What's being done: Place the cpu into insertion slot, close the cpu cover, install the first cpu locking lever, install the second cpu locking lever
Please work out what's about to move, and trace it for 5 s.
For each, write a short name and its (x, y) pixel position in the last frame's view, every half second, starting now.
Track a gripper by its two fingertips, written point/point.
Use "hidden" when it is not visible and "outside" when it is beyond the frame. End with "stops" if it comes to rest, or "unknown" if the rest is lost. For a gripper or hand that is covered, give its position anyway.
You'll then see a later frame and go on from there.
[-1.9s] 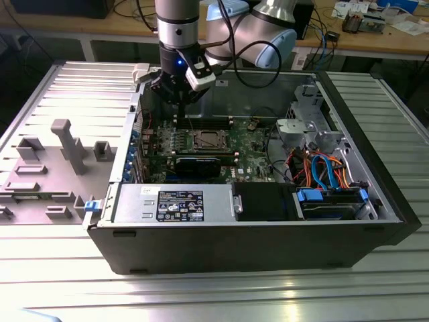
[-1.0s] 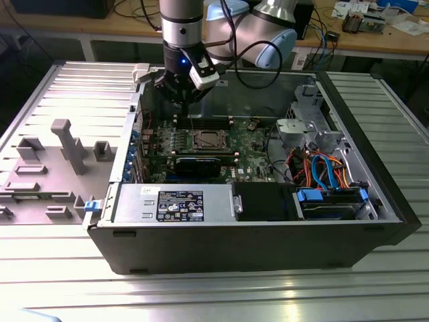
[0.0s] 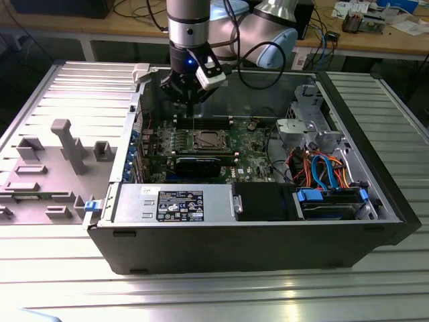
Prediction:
metal CPU locking lever: (194, 124) (195, 124) (198, 124) (203, 124) stops
gripper: (190, 115)/(190, 115) (191, 116)/(191, 116) (193, 116)/(193, 116) (195, 118)/(195, 118) (196, 119)/(195, 119) (196, 119)/(195, 119) (196, 119)/(195, 119) (197, 120)/(196, 120) (200, 120)/(200, 120) (202, 121)/(201, 121) (203, 121)/(203, 121)

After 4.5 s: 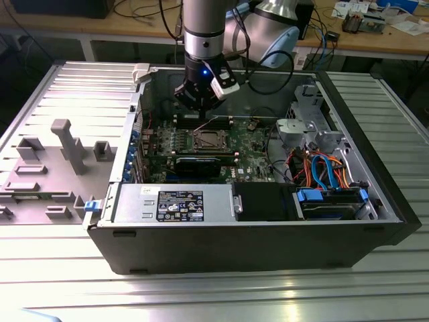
gripper: (202, 121)/(201, 121) (203, 121)/(203, 121) (203, 121)/(203, 121) (203, 121)/(203, 121) (204, 121)/(204, 121) (205, 121)/(205, 121) (206, 121)/(206, 121) (208, 121)/(208, 121) (211, 121)/(211, 121) stops

